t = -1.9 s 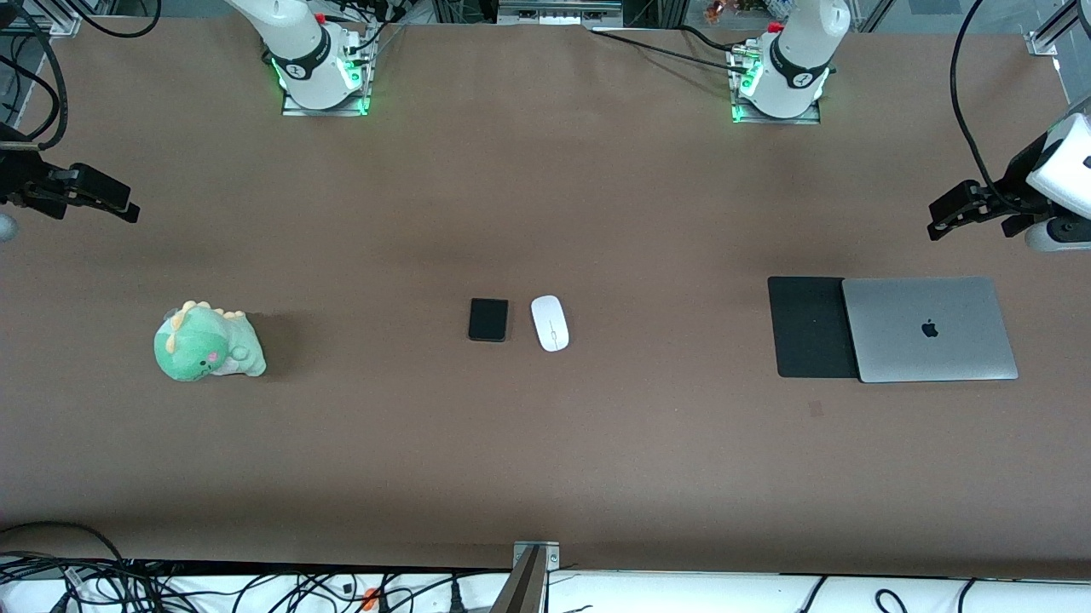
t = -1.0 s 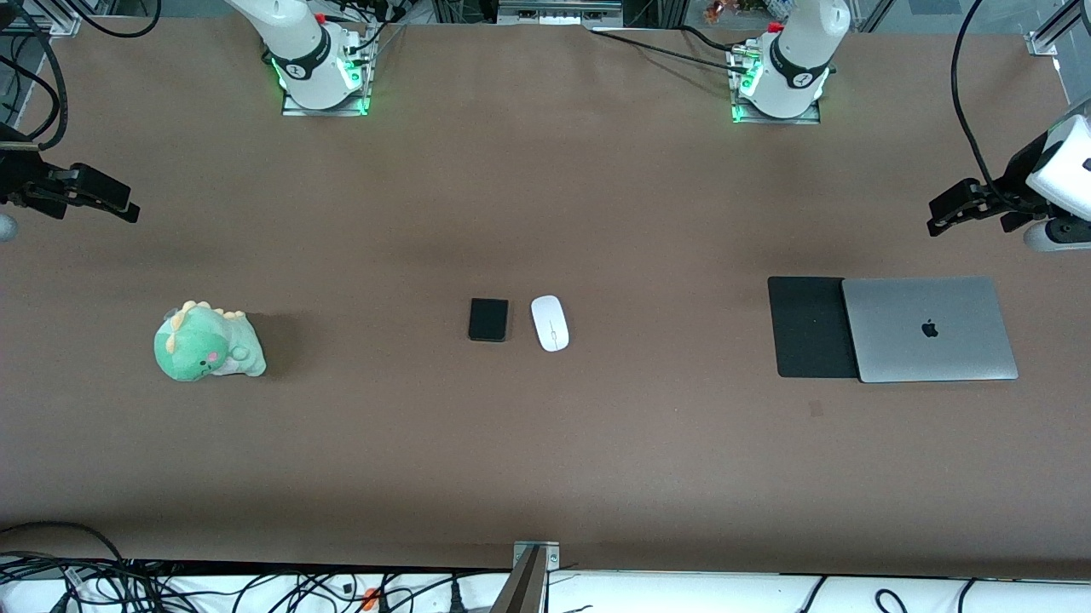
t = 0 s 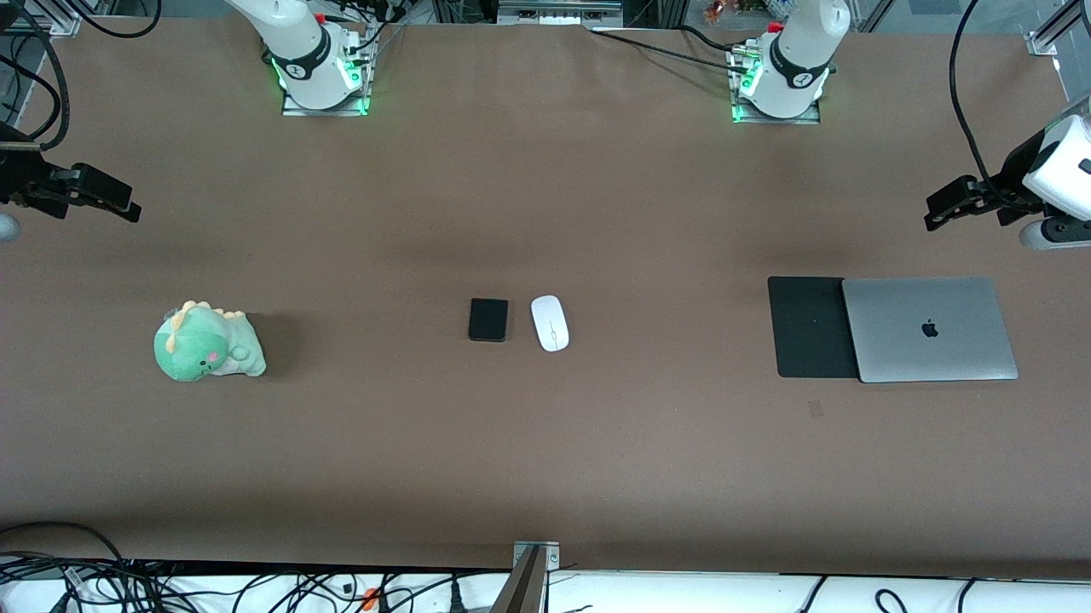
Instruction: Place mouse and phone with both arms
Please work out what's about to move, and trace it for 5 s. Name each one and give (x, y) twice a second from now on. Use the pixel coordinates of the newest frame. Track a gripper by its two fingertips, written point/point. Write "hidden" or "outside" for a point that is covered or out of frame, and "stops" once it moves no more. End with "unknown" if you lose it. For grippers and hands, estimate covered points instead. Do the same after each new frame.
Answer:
robot's left gripper: (930, 224)/(997, 218) (930, 224)/(997, 218) (930, 225)/(996, 217) (929, 225)/(996, 217) (926, 225)/(991, 217) (876, 254)/(934, 244) (730, 297)/(782, 283) (594, 328)/(640, 312) (548, 322)/(590, 305) (538, 322)/(578, 305) (531, 327)/(571, 310)

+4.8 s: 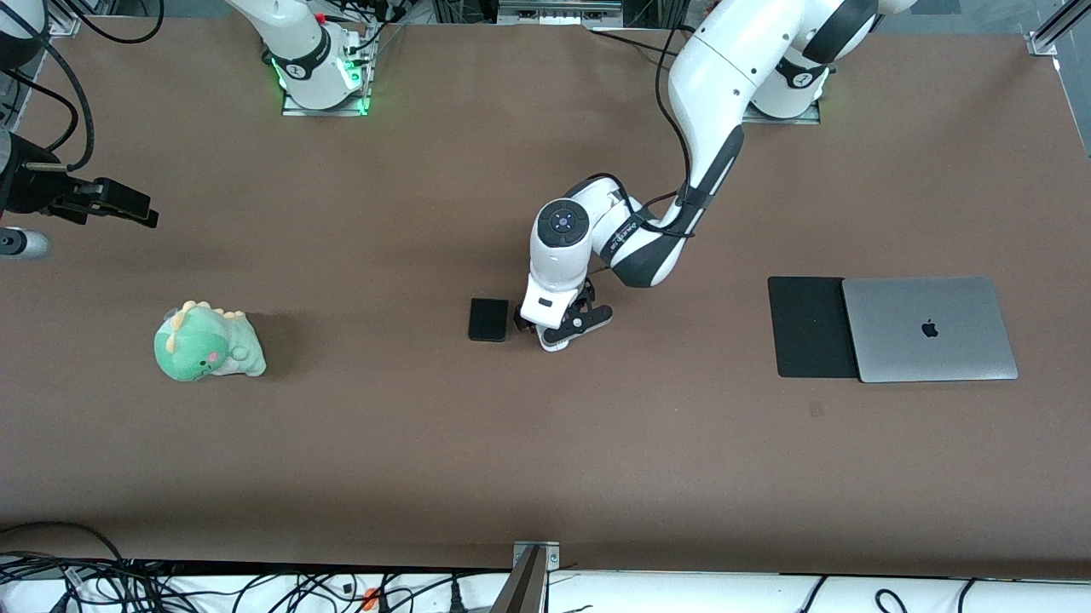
white computer mouse: (549, 324) (549, 324) (549, 324) (554, 327) (590, 346) (683, 359) (746, 357) (776, 340) (803, 324) stops
robot's left gripper: (531, 326)/(571, 309) (531, 328)/(571, 311) (531, 329)/(569, 314) (537, 330)/(563, 319) (569, 355)/(596, 342) (673, 384)/(703, 371) (760, 363)/(792, 355) (798, 340)/(829, 336) (790, 326)/(819, 323) stops
robot's right gripper: (89, 218)/(152, 221) (89, 218)/(152, 221) (89, 218)/(153, 221) (89, 218)/(153, 221) (90, 218)/(154, 221) (125, 222)/(186, 224) (220, 251)/(277, 258) (325, 291)/(376, 304) (420, 315)/(467, 327) (457, 319)/(501, 325) (459, 315)/(503, 319)

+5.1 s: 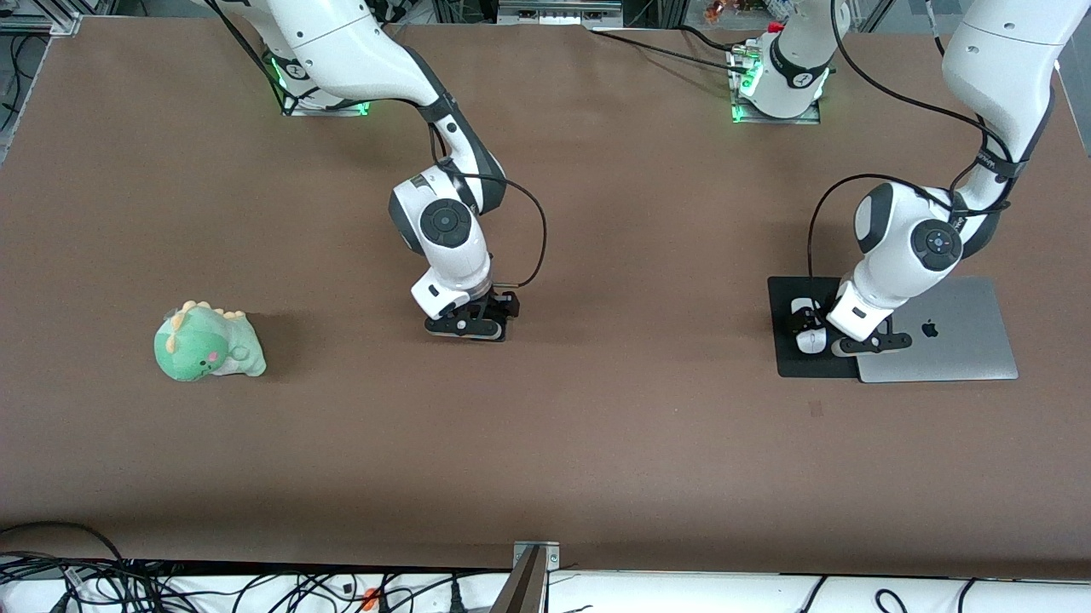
small black phone: (488, 320) (488, 320) (488, 320) (488, 320) (436, 329) (377, 339) (317, 350) stops
robot's left gripper: (793, 333)/(834, 329) (835, 342)/(883, 341) (902, 320)/(960, 319) (949, 276)/(1016, 272) (958, 262)/(1027, 258) (955, 262)/(1024, 257) (938, 262)/(1006, 258) (934, 262)/(1002, 258) (922, 263)/(991, 259) stops
robot's right gripper: (459, 316)/(503, 319) (461, 317)/(504, 320) (465, 317)/(508, 319) (470, 319)/(506, 321) (437, 327)/(474, 327) (330, 354)/(369, 349) (288, 351)/(325, 350) (286, 349)/(329, 349) (266, 348)/(312, 347) (211, 302)/(261, 302) (114, 233)/(170, 234)

